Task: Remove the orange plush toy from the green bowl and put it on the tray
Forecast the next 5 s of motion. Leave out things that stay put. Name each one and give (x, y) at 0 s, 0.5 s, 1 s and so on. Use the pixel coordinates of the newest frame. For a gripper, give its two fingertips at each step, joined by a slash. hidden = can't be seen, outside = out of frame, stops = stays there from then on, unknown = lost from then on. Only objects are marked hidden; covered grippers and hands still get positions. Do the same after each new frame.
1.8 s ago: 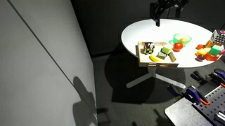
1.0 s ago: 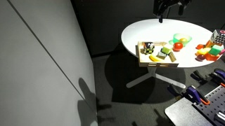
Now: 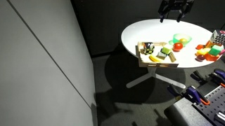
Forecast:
gripper: (177, 21)/(162, 22) (188, 22)/(172, 23) (193, 25)/(179, 25) (193, 27)/(180, 28) (193, 27)/(180, 28) (194, 28)/(181, 29) (196, 29)/(183, 29) (194, 29)/(182, 30) (194, 31)/(182, 32) (195, 33)/(184, 34) (194, 35)/(183, 36)

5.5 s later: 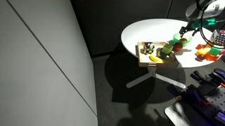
orange plush ball: (183, 42) (183, 42) (183, 42) (183, 42) (183, 41) (183, 40) (183, 39) (182, 33) (175, 34) (168, 35) (165, 39)
gripper: (192, 36)/(182, 37) (191, 37)/(181, 39) (190, 38)/(180, 39) (189, 38)/(179, 40) (188, 40)/(178, 41) (187, 40)/(179, 41) (187, 37)/(179, 38) (187, 31)/(179, 32) (179, 31)/(171, 31) (171, 34)/(163, 35) (169, 38)/(161, 38)

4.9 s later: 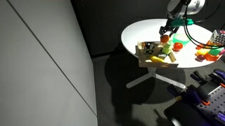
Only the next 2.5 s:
orange plush ball: (165, 39) (163, 44) (161, 46) stops
gripper: (169, 37)/(161, 38) (169, 40)/(162, 41) (171, 39)/(161, 40) (175, 36)/(165, 37) (182, 32)/(171, 33) (191, 26)/(180, 28)

